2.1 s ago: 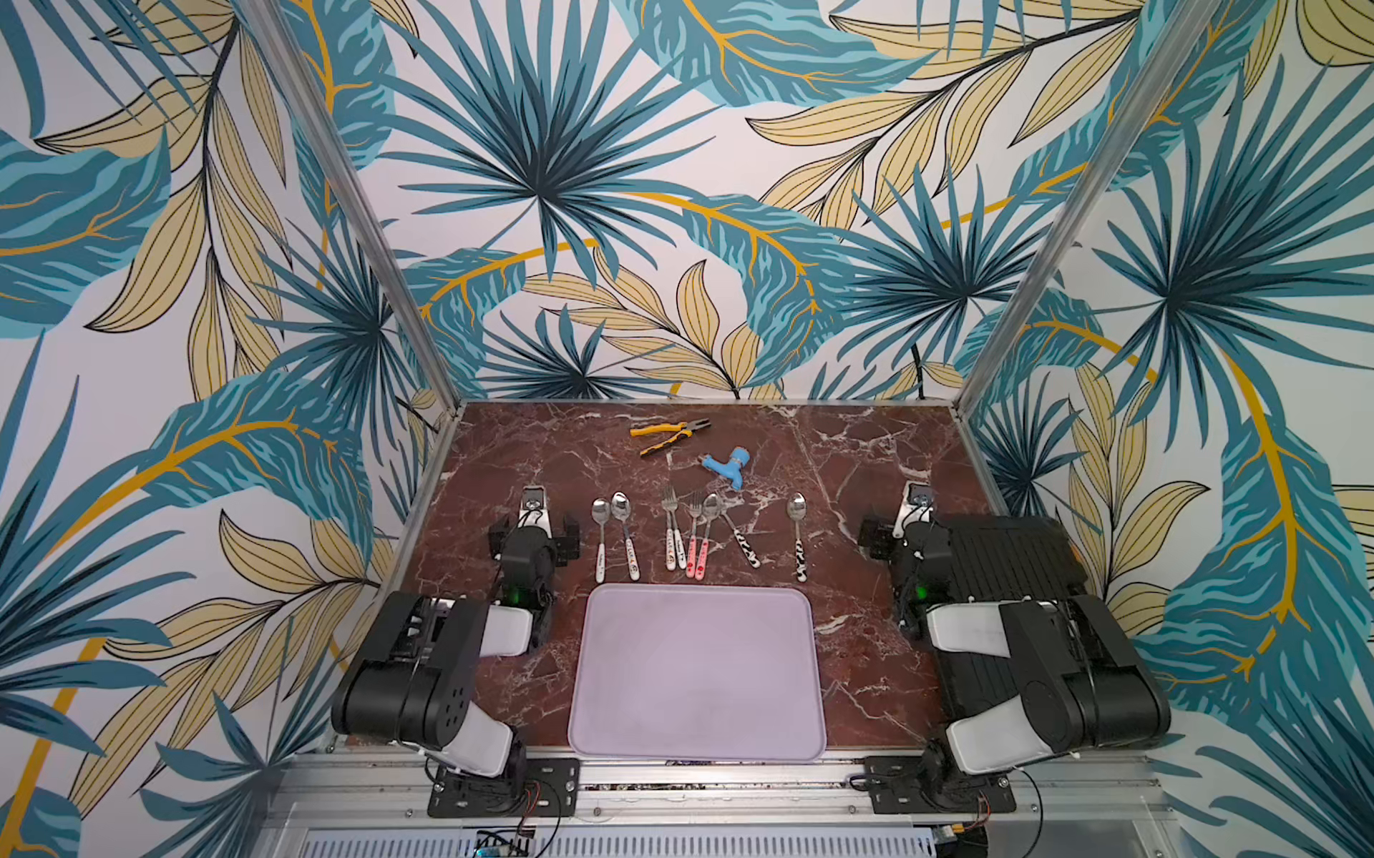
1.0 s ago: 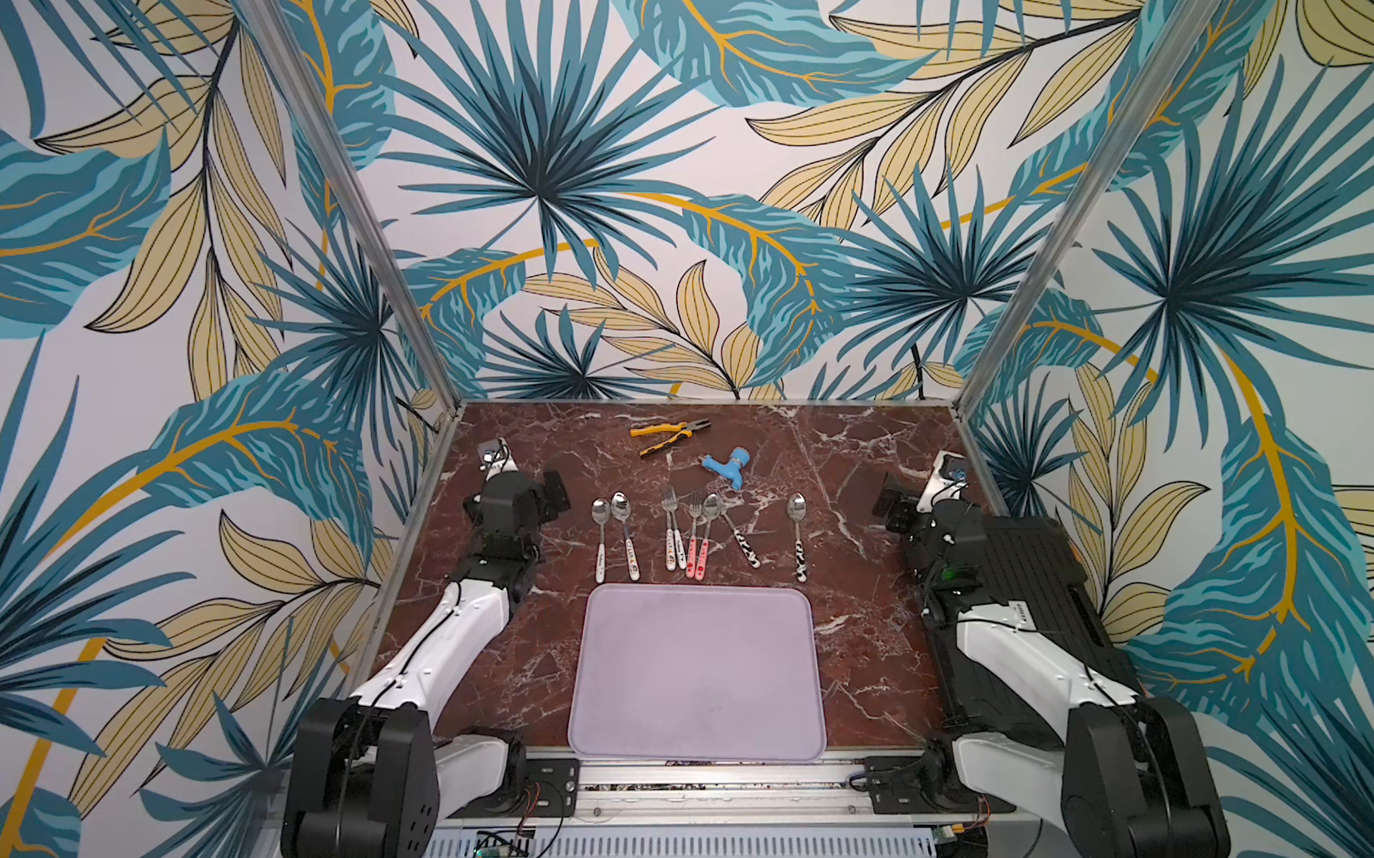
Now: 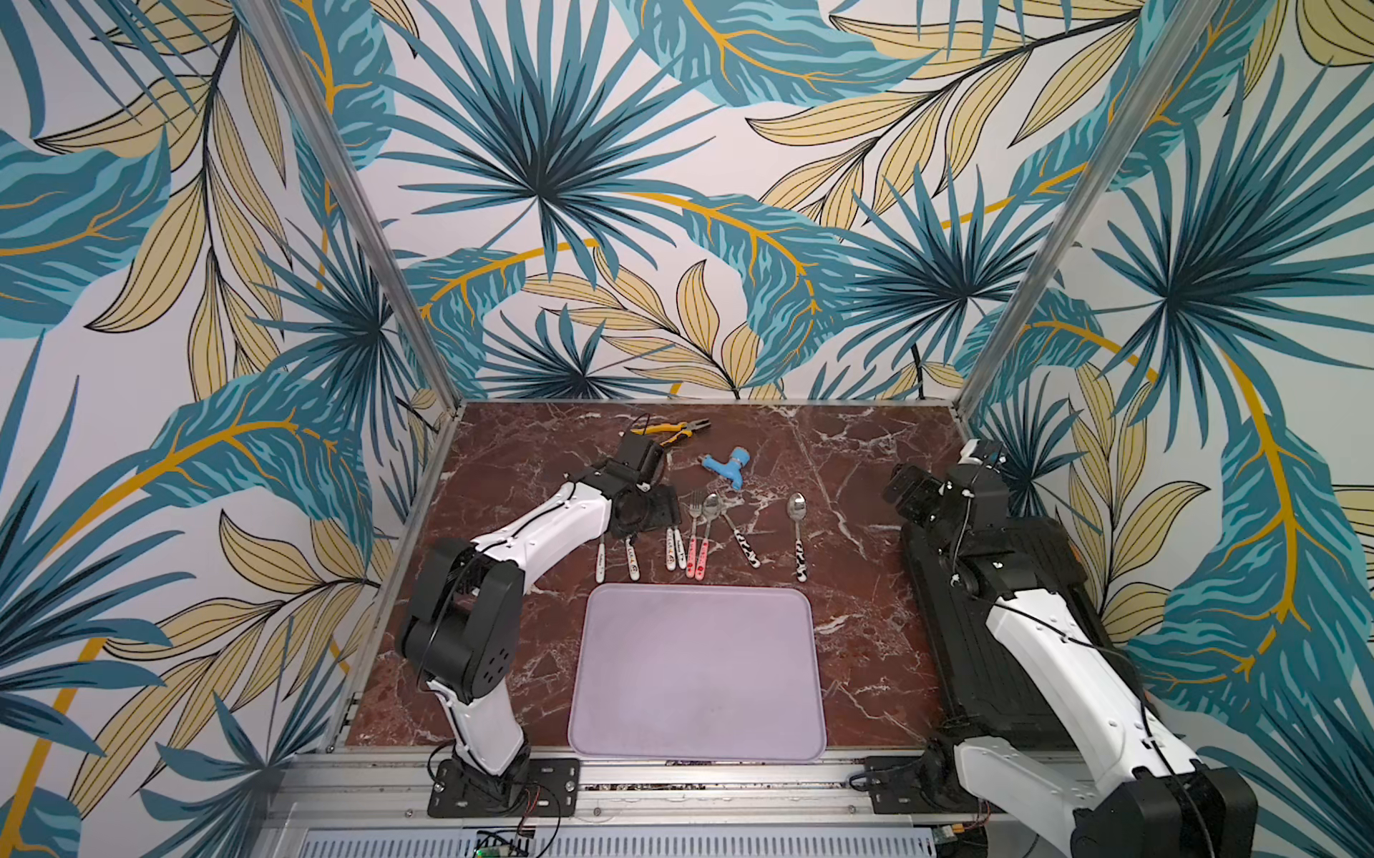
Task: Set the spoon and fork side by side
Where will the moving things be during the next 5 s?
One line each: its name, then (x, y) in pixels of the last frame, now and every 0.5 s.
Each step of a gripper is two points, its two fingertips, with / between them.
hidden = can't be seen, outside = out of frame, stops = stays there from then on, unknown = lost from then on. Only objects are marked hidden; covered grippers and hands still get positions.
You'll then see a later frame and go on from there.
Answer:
fork with cream patterned handle: (670, 532) (670, 532) (672, 532) (671, 532) (667, 532) (661, 541) (637, 597) (603, 652) stops
left gripper: (631, 500)/(653, 502) (652, 526)/(672, 527) (659, 532)/(674, 532) (665, 532)/(676, 532) (663, 532)/(673, 532) (657, 541)/(666, 541) (633, 594)/(642, 596) (599, 648)/(608, 650) (595, 656)/(603, 659) (604, 636)/(620, 638) (633, 583)/(653, 586)

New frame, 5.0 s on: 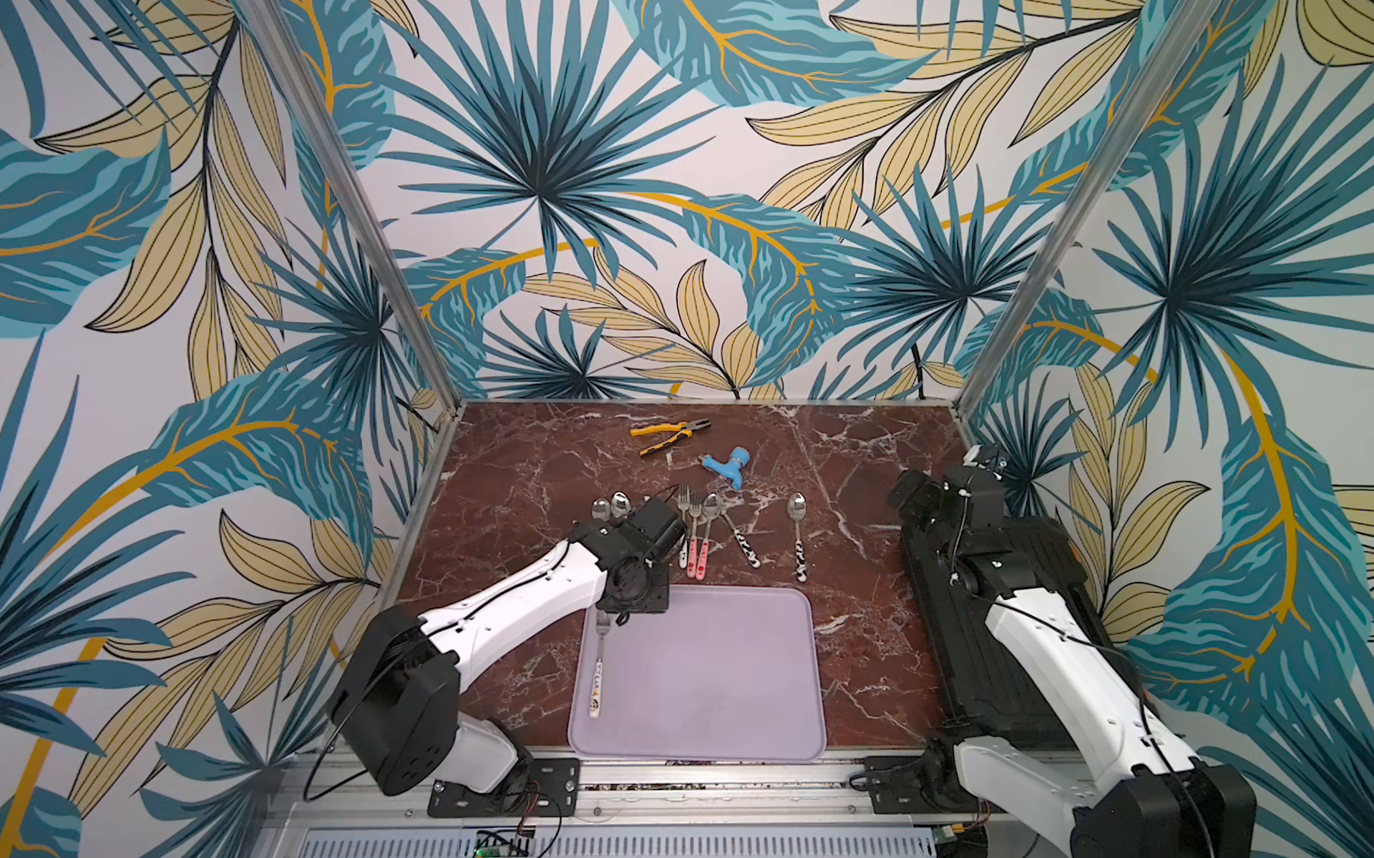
spoon with cream patterned handle: (627, 534) (627, 534) (629, 535) (632, 536) (634, 546) (631, 582) (626, 618) (612, 654) stops
left gripper: (633, 583)/(653, 586) (637, 549)/(657, 551) (631, 545)/(649, 546) (626, 542)/(641, 542) (630, 553)/(639, 553) (627, 589)/(636, 590) (622, 625)/(630, 627) (608, 661)/(616, 663) (608, 663)/(616, 665) (603, 663)/(623, 665) (610, 627)/(630, 629)

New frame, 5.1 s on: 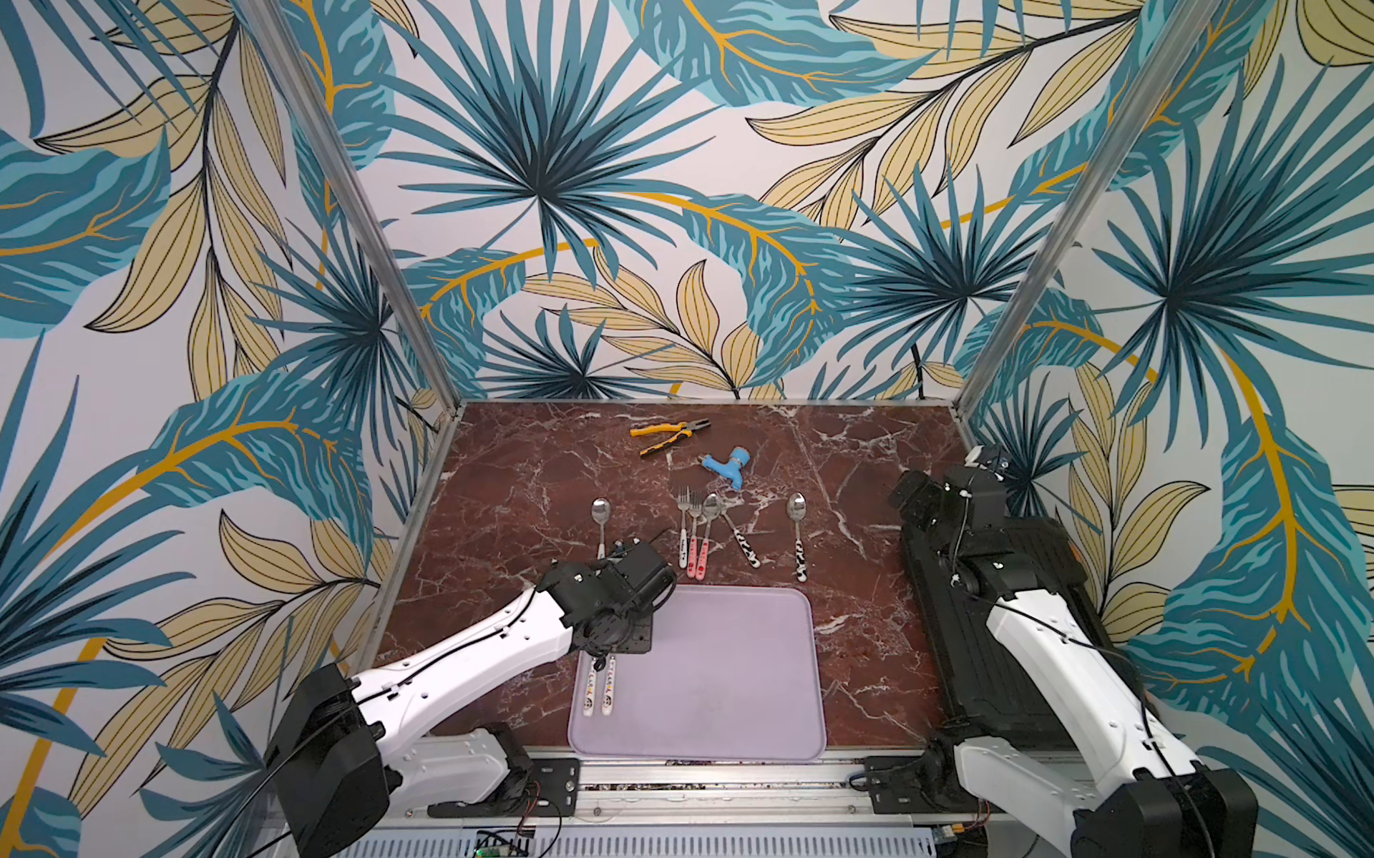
fork with white handle: (683, 530) (683, 530) (683, 530) (683, 530) (683, 530) (683, 530) (683, 530) (683, 530) (681, 530) (675, 531) (669, 560)
left gripper: (612, 620)/(631, 622) (606, 576)/(626, 578) (603, 543)/(623, 545) (594, 544)/(614, 545) (593, 545)/(612, 545) (601, 534)/(620, 534) (640, 514)/(659, 516) (666, 525)/(685, 527) (673, 524)/(686, 526) (671, 527)/(680, 529) (665, 556)/(673, 558)

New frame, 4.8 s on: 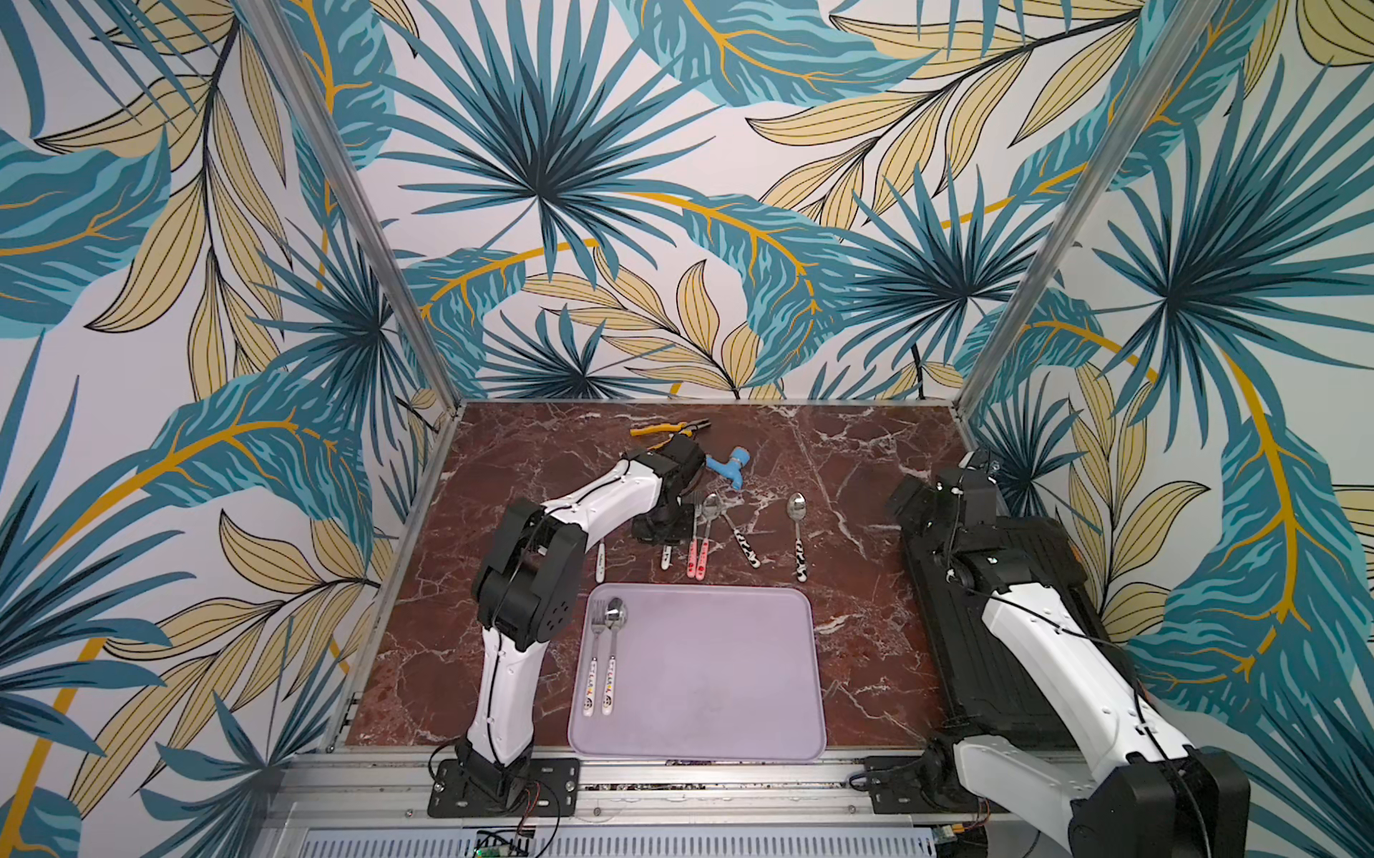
fork with white handle: (672, 532) (666, 592) (657, 635) (644, 653) stops
left gripper: (668, 528)/(676, 530) (662, 588)/(670, 590) (653, 630)/(661, 632) (639, 651)/(648, 653) (635, 654)/(651, 656) (635, 649)/(654, 651) (640, 604)/(660, 606) (629, 576)/(649, 578) (612, 561)/(631, 563) (597, 547)/(615, 549) (595, 549)/(610, 551)

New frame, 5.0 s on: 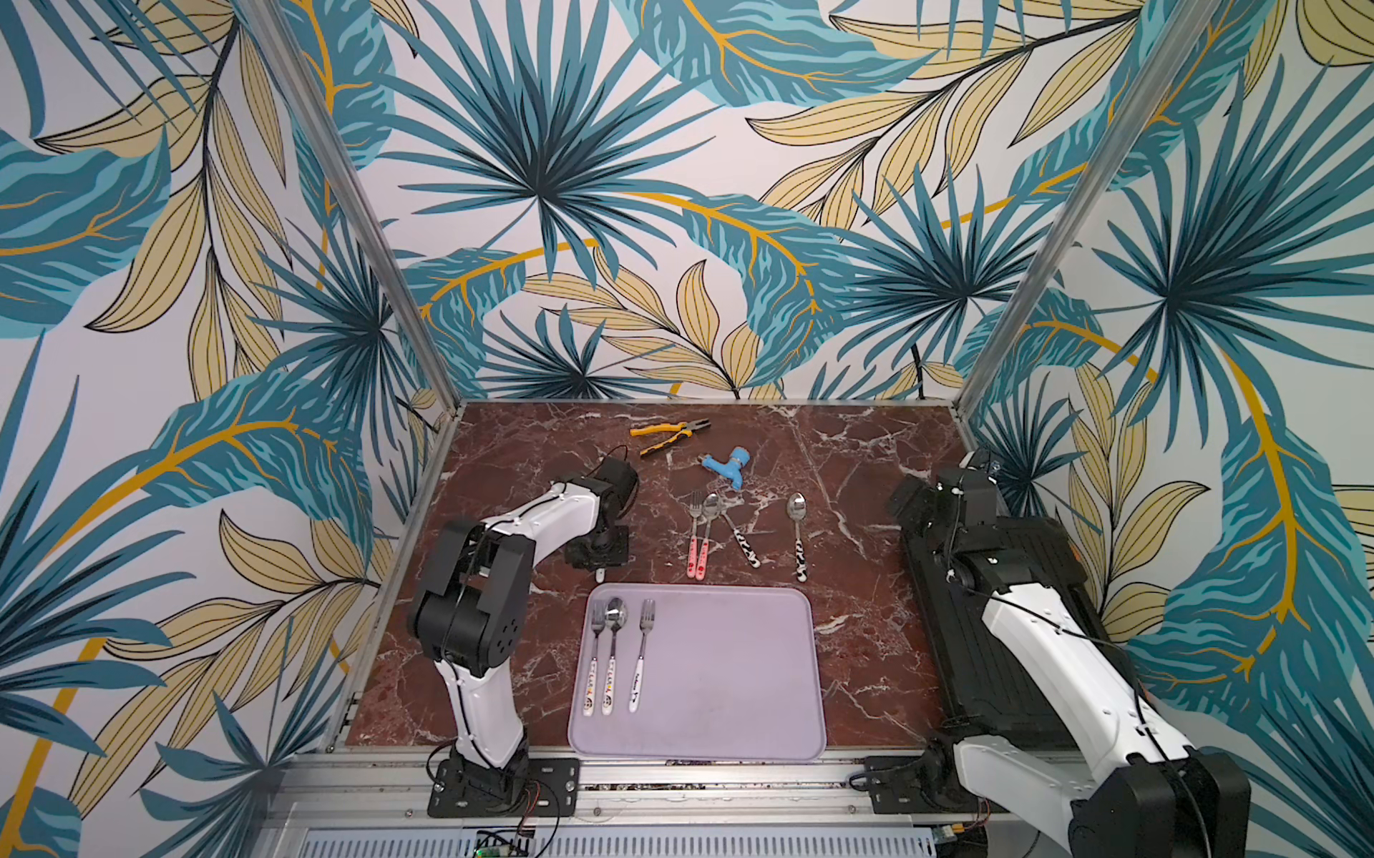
spoon with white handle: (601, 538) (601, 538) (608, 526) hidden hidden (661, 653) stops
left gripper: (595, 549)/(610, 551) (597, 549)/(605, 551) (603, 536)/(612, 538) (637, 601)/(646, 603) (652, 642)/(661, 644) (654, 664)/(663, 666) (652, 669)/(660, 671) (650, 671)/(659, 674) (651, 667)/(665, 669) (659, 650)/(678, 654) (670, 622)/(689, 626)

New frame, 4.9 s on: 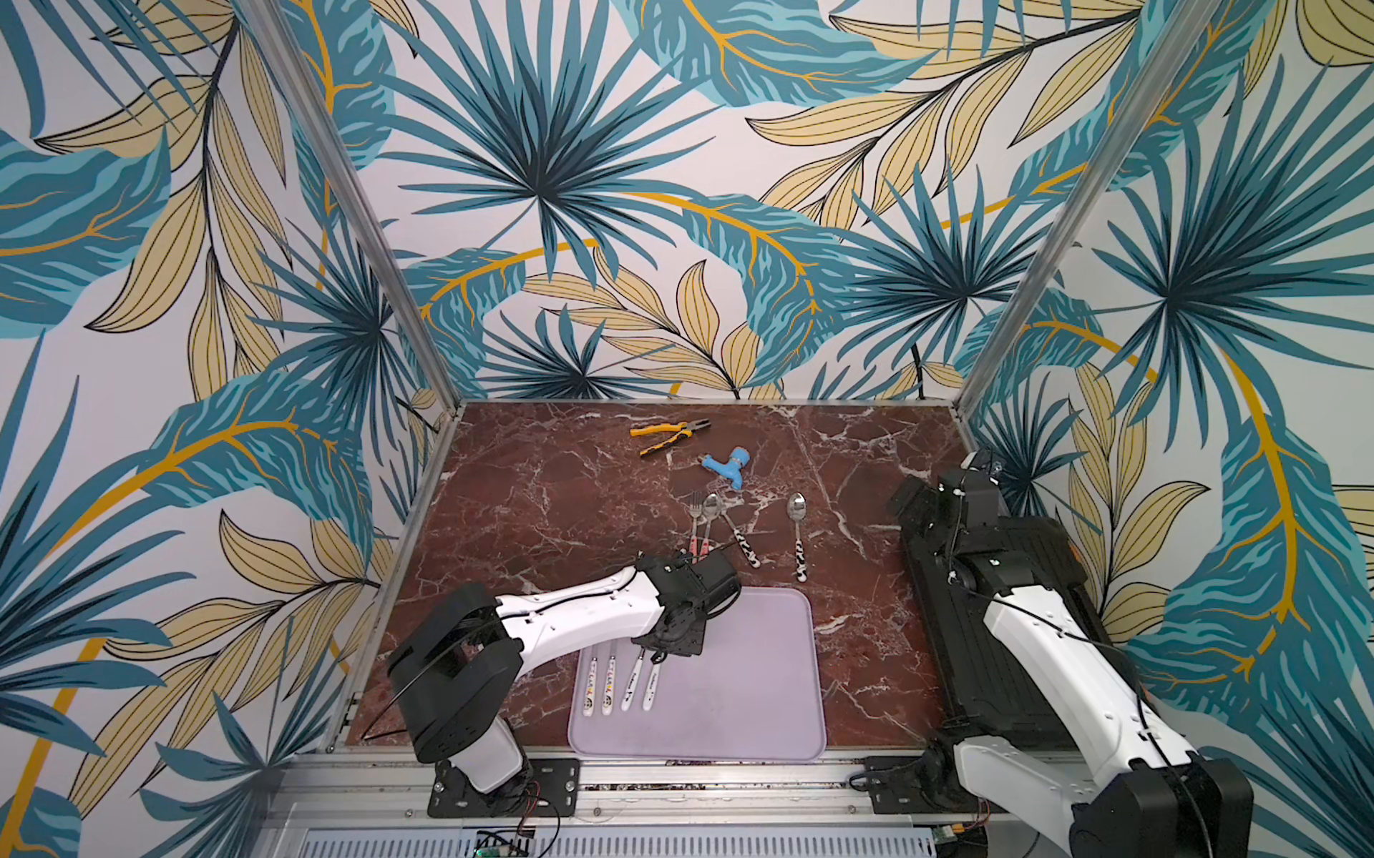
left gripper: (670, 624)/(689, 628) (668, 609)/(685, 613) (656, 613)/(671, 618) (642, 611)/(655, 615) (640, 607)/(653, 611) (640, 607)/(653, 611) (640, 605)/(653, 609) (640, 593)/(655, 597) (640, 600)/(655, 604) (644, 601)/(655, 603) (638, 591)/(655, 595)

